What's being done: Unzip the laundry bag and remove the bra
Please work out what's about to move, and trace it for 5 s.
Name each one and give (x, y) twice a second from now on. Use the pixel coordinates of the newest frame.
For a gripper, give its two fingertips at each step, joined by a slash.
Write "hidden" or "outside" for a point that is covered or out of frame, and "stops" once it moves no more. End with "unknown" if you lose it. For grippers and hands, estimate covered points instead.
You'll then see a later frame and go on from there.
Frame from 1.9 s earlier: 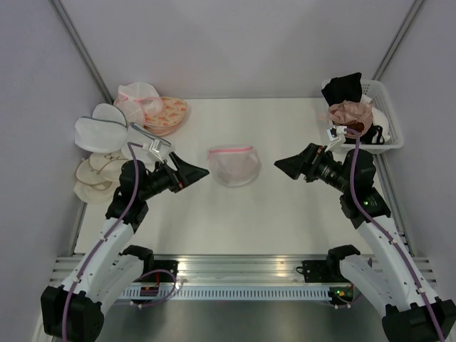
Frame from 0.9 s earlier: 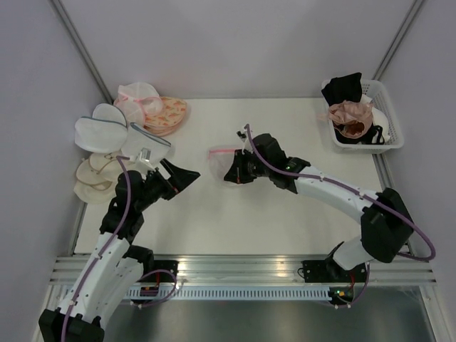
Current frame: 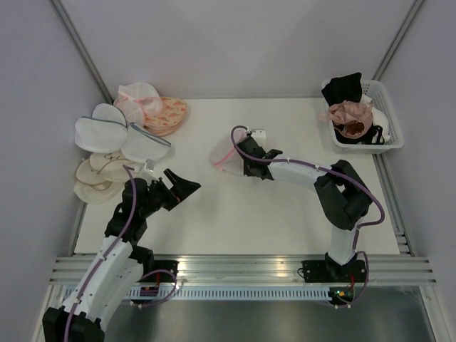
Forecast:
white mesh laundry bag with pink zipper: (232, 153) (237, 159) (237, 159) (237, 159) (236, 157) (232, 162) (230, 164) (230, 171) (228, 179) (227, 182) (232, 180)
robot's left gripper: (187, 194)/(199, 184) (201, 189)/(210, 177) (220, 186)/(230, 175) (218, 184)/(231, 175) (215, 189)/(227, 181) (213, 186)/(224, 179) (211, 189)/(219, 178) (211, 190)/(219, 176) (215, 182)/(220, 171) (219, 178)/(219, 178) (226, 177)/(226, 177)
robot's right gripper: (252, 169)/(252, 169) (265, 160)/(265, 160) (258, 167)/(273, 167) (255, 170)/(268, 169) (249, 163)/(257, 162) (241, 162)/(241, 162) (239, 164)/(239, 164) (239, 166)/(239, 166) (238, 178)/(238, 178) (238, 178)/(249, 183) (246, 193)/(253, 191)

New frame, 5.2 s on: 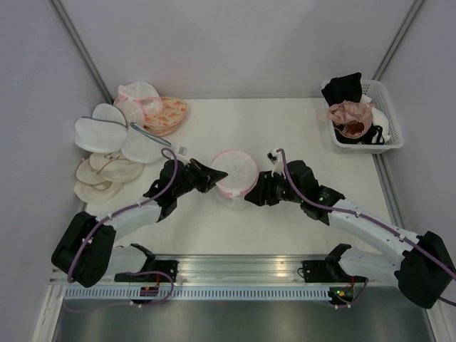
white mesh laundry bag with pink zipper: (234, 179) (235, 180) (236, 180) (235, 180) (236, 175) (237, 168) (234, 169) stops
robot's left gripper: (227, 173)/(227, 173) (227, 175)/(227, 175) (227, 175)/(227, 175) (227, 177)/(227, 177) (228, 173)/(228, 173) (230, 168)/(230, 168) (226, 166)/(226, 166) (221, 164)/(221, 164) stops
robot's right gripper: (245, 197)/(253, 195) (241, 200)/(247, 198) (243, 192)/(243, 192) (253, 192)/(253, 192) (258, 192)/(258, 192) (264, 186)/(264, 186) (259, 186)/(264, 183) (252, 203)/(261, 198) (239, 193)/(246, 189) (246, 185)/(246, 185) (249, 187)/(259, 183)

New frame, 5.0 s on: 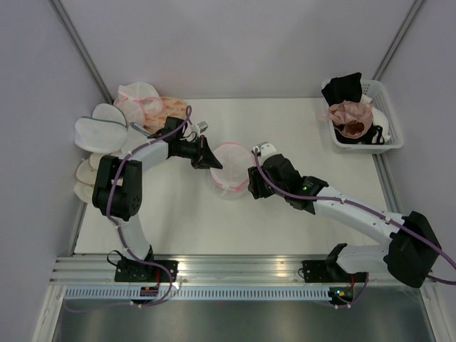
white mesh laundry bag with pink zipper: (231, 170) (230, 170) (230, 170) (230, 168) (231, 170) (231, 170) (230, 171) (232, 170) (245, 170) (251, 172) (253, 174)
robot's left gripper: (222, 168)/(222, 168) (222, 167)/(222, 167) (222, 166)/(222, 166) (223, 166)/(223, 166) (223, 167)/(223, 167) (223, 167)/(223, 167) (223, 169)/(223, 169) (224, 167)/(224, 167) (223, 151)/(232, 142) (229, 182)/(241, 174) (239, 179)/(239, 179)
robot's right gripper: (249, 187)/(259, 183) (244, 189)/(252, 185) (241, 186)/(247, 184) (246, 178)/(246, 178) (252, 179)/(260, 176) (241, 188)/(249, 184) (245, 181)/(245, 181) (256, 177)/(256, 177) (253, 184)/(253, 184) (244, 193)/(244, 193) (242, 191)/(242, 191)

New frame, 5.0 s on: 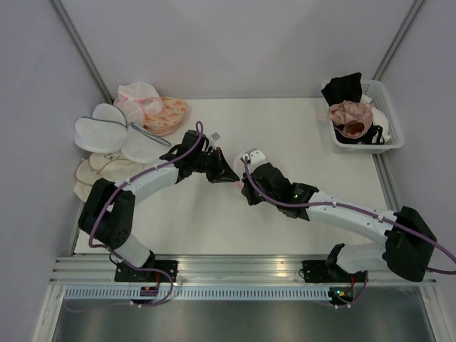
white mesh laundry bag with pink zipper: (253, 174) (249, 172) (255, 171) (260, 179) (261, 182) (260, 181) (247, 177) (247, 181) (245, 187) (246, 185) (248, 175)
robot's left gripper: (239, 179)/(239, 179) (233, 170)/(233, 170) (235, 156)/(235, 156) (224, 163)/(238, 154) (239, 184)/(251, 178) (245, 177)/(245, 177) (235, 162)/(235, 162) (225, 162)/(239, 154) (236, 181)/(249, 176) (245, 180)/(245, 180) (239, 164)/(239, 164)
robot's right gripper: (242, 191)/(242, 191) (252, 193)/(252, 193) (265, 184)/(265, 184) (251, 189)/(251, 189) (247, 190)/(247, 190) (248, 192)/(248, 192) (264, 191)/(264, 191) (259, 193)/(259, 193) (241, 197)/(241, 197) (242, 197)/(242, 197) (261, 196)/(261, 196)

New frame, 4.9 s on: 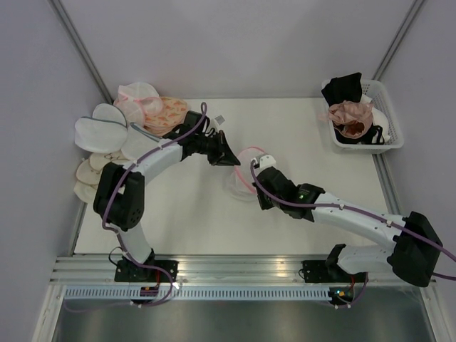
white mesh laundry bag with pink zipper: (248, 175) (248, 176) (247, 185) (248, 185) (251, 181) (253, 184) (254, 185) (256, 185) (258, 185) (259, 187) (270, 194)
robot's left gripper: (239, 164)/(239, 164) (231, 158)/(244, 149) (229, 184)/(244, 177) (240, 185)/(240, 185) (241, 178)/(241, 178) (229, 178)/(245, 171) (218, 193)/(234, 189) (233, 194)/(239, 193) (238, 186)/(238, 186) (234, 192)/(234, 192) (233, 194)/(233, 194)
robot's right gripper: (259, 197)/(259, 197) (260, 195)/(260, 195) (241, 201)/(241, 201) (241, 200)/(241, 200) (258, 202)/(258, 202) (281, 199)/(287, 198) (262, 182)/(285, 177) (241, 175)/(261, 169) (240, 176)/(258, 170) (281, 171)/(302, 170) (268, 174)/(285, 172)

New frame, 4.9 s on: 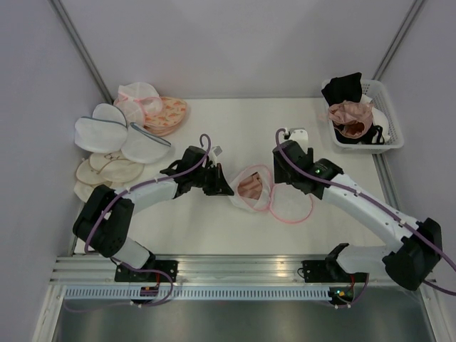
white mesh laundry bag with pink zipper: (269, 194) (271, 196) (272, 197) (270, 197) (272, 204) (262, 186) (249, 170) (248, 176) (255, 199) stops
dusty pink satin bra: (250, 187) (253, 189) (253, 191) (252, 194) (253, 197) (260, 185) (258, 181) (261, 181) (271, 173) (312, 108) (372, 55)
robot's left gripper: (233, 193)/(233, 193) (237, 194)/(237, 194) (237, 198)/(237, 198) (236, 199)/(236, 199) (236, 202)/(236, 202) (245, 194)/(245, 194) (231, 198)/(240, 194) (225, 199)/(236, 194) (215, 188)/(229, 182) stops
robot's right gripper: (280, 173)/(300, 172) (249, 193)/(261, 190) (252, 189)/(264, 186) (246, 190)/(246, 190) (255, 193)/(255, 193) (262, 180)/(262, 180) (264, 168)/(264, 168) (267, 176)/(267, 176) (278, 168)/(278, 168) (323, 103)/(323, 103) (387, 47)/(387, 47)

